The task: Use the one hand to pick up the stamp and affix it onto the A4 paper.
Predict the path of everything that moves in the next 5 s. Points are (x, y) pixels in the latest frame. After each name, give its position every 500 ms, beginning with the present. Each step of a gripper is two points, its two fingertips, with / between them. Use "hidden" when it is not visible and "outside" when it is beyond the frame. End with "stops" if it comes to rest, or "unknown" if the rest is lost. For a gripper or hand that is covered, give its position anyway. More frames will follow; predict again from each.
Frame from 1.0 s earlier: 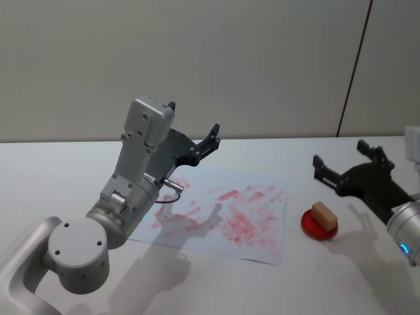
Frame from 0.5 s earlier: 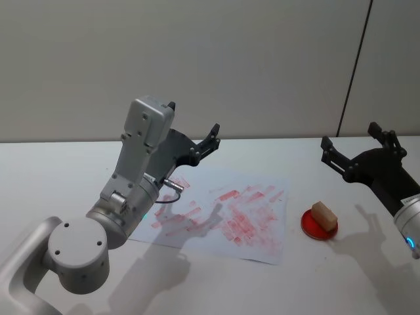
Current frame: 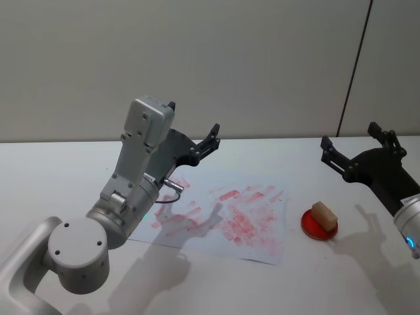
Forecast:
wooden stamp: (324, 217) (324, 217) (324, 217) (324, 217) (324, 217) (324, 216) (325, 216) (325, 214) (316, 192) (297, 186) (275, 199)
robot's right gripper: (327, 147)/(370, 134) (327, 147)/(370, 134) (337, 170)/(379, 157) (340, 213)/(380, 198) (327, 226)/(364, 210) (315, 224)/(350, 207) (317, 219)/(338, 209) (323, 216)/(331, 212) (320, 199)/(328, 195) (288, 172)/(297, 168) (258, 194)/(265, 189)

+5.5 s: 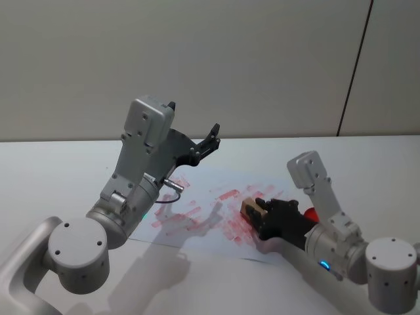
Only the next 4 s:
wooden stamp: (253, 212) (253, 214) (252, 197) (267, 155) (305, 168) (322, 183) (326, 199) (322, 210) (322, 210)
robot's right gripper: (251, 211)/(258, 206) (251, 220)/(258, 216) (246, 201)/(254, 196) (264, 150)/(272, 146) (309, 166)/(317, 163) (323, 186)/(331, 182) (324, 201)/(332, 197) (316, 207)/(327, 201) (306, 212)/(332, 198)

